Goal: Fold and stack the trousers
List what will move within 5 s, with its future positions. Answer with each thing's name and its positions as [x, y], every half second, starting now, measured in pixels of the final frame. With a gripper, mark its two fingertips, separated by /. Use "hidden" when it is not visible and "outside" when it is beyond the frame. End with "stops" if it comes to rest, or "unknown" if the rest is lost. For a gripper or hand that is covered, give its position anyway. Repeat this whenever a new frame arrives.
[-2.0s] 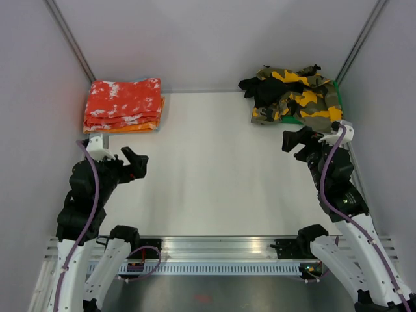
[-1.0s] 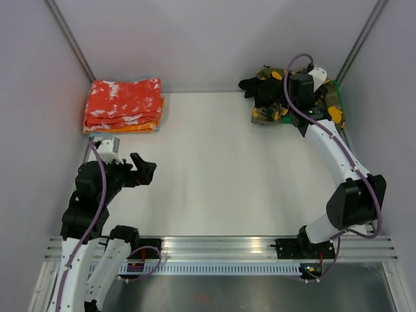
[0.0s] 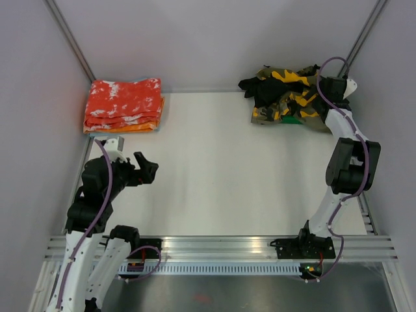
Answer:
camouflage trousers: [302, 99] [301, 99] [299, 98] [304, 81] [308, 64] [275, 105] [249, 171] [238, 185] [240, 181] [261, 145] [281, 109]
black trousers: [269, 90] [269, 90] [269, 90] [266, 90] [257, 94] [238, 113] [254, 105] [254, 105] [253, 105] stops
robot's left gripper: [135, 165]/[157, 164] [136, 165]/[157, 164] [135, 164]/[157, 162] [136, 164]/[158, 162] [139, 162]/[160, 163] [139, 163]/[160, 164] [145, 148]/[165, 146] [151, 150]/[170, 148] stops
robot's right gripper: [310, 97]/[324, 110] [303, 97]/[318, 108] [307, 102]/[307, 102] [328, 54]/[328, 54] outside [301, 28]/[301, 28] [216, 196]/[227, 190] [260, 116]/[282, 120] [255, 130]/[274, 132] [267, 128]/[267, 128] [301, 35]/[301, 35]

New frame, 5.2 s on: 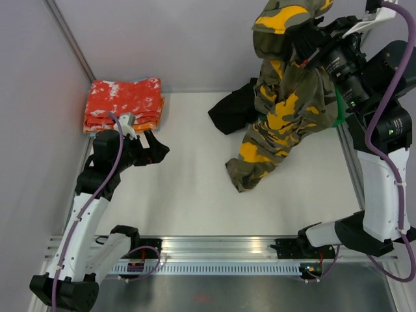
camouflage trousers: [287, 97] [238, 154] [238, 169] [235, 171] [234, 172] [242, 168] [256, 162] [258, 165] [252, 168] [242, 171] [232, 173]
robot's left gripper: [149, 150]/[168, 148] [137, 150]/[158, 144] [133, 155]/[155, 147] [144, 157]/[164, 151] [147, 159]/[167, 154] [147, 159]/[167, 154] [146, 157]/[166, 153] [151, 158]/[170, 154] [158, 162]/[176, 158] [155, 162]/[174, 158] [153, 159]/[173, 155]
robot's right gripper: [290, 26]/[290, 26] [205, 148]/[205, 148] [223, 122]/[243, 121] [275, 127]/[292, 135] [279, 131]/[286, 135] [291, 104]/[291, 104] [266, 96]/[266, 96] [261, 138]/[282, 140] [248, 171]/[261, 171] [202, 177]/[216, 173] [227, 94]/[248, 95]

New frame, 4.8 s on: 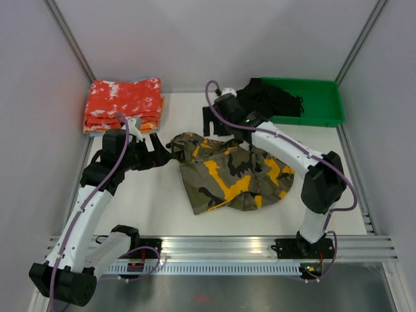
black trousers: [251, 105] [251, 105] [252, 105] [261, 98] [280, 95] [288, 97] stops
robot's right gripper: [205, 130]/[226, 128] [218, 111]/[237, 109] [221, 124]/[233, 120] [245, 104]/[245, 104] [319, 64]/[319, 64] [290, 75]/[309, 81] [250, 59]/[272, 57] [246, 103]/[264, 98] [262, 96]/[262, 96] [285, 72]/[287, 72] [244, 100]/[263, 95]

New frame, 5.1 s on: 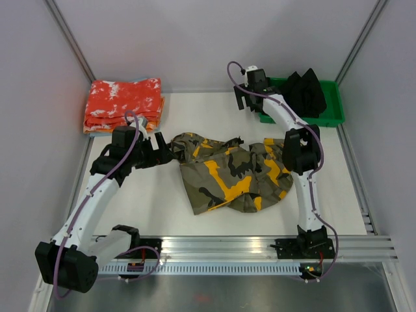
camouflage trousers: [233, 173] [233, 173] [233, 173] [233, 173] [233, 173] [233, 173] [233, 173] [233, 173] [233, 173] [233, 172] [233, 163]
black trousers: [288, 96] [291, 95] [292, 95] [302, 93] [314, 98] stops
robot's left gripper: [155, 160]/[174, 156] [155, 160]/[174, 156] [155, 160]/[174, 156] [155, 160]/[175, 156] [155, 158]/[175, 154] [155, 159]/[174, 154] [170, 161]/[189, 157] [175, 181]/[194, 176] [177, 187]/[195, 181] [183, 185]/[199, 179] [194, 163]/[194, 163]
robot's right gripper: [243, 104]/[261, 99] [261, 104]/[266, 102] [263, 101]/[263, 101] [306, 76]/[306, 76] [319, 74]/[319, 74] [278, 79]/[297, 81] [299, 73]/[324, 76] [273, 173]/[291, 180] [279, 173]/[297, 184] [283, 174]/[287, 176] [294, 130]/[294, 130]

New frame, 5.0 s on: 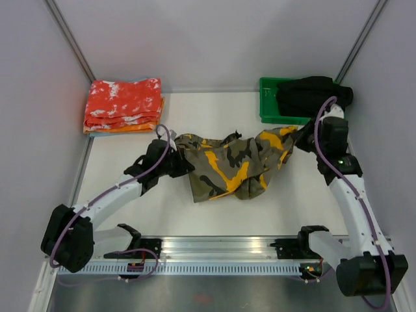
camouflage trousers: [233, 163] [231, 158] [239, 161] [239, 161] [236, 160] [219, 159] [208, 175] [208, 175] [209, 175] [209, 174] [208, 172]
robot's left gripper: [194, 167]/[194, 167] [156, 142]/[176, 137] [195, 157]/[217, 161] [220, 151]/[240, 158] [229, 153]/[229, 153] [159, 131]/[159, 131] [139, 167]/[144, 164] [139, 167]/[149, 160] [157, 160]/[157, 160] [160, 133]/[162, 132] [202, 138]/[205, 138]
robot's right gripper: [292, 135]/[292, 135] [298, 141]/[298, 141] [289, 175]/[289, 175] [287, 172]/[287, 172] [287, 172]/[287, 172] [283, 171]/[283, 171] [281, 173]/[281, 173] [281, 174]/[281, 174] [278, 176]/[284, 180] [276, 158]/[290, 165] [271, 148]/[285, 152]

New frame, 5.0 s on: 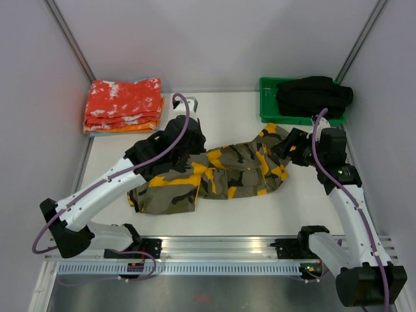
camouflage trousers: [208, 172] [207, 171] [207, 171] [207, 171] [207, 171] [207, 171] [207, 170] [214, 168] [221, 168] [224, 168] [225, 168]
robot's left gripper: [203, 138]/[204, 138] [137, 158]/[154, 147] [119, 179]/[130, 163] [120, 176]/[131, 160] [122, 177]/[133, 162] [122, 176]/[134, 162] [122, 177]/[134, 162] [128, 171]/[140, 157] [136, 163]/[148, 150] [134, 168]/[147, 154] [136, 174]/[148, 160]
robot's right gripper: [272, 148]/[286, 153] [214, 167]/[229, 166] [157, 150]/[176, 146] [178, 159]/[181, 158] [167, 158]/[185, 153] [165, 159]/[181, 155] [179, 155]/[179, 155] [263, 144]/[263, 144] [314, 154]/[314, 154] [305, 150]/[322, 162] [253, 136]/[271, 138]

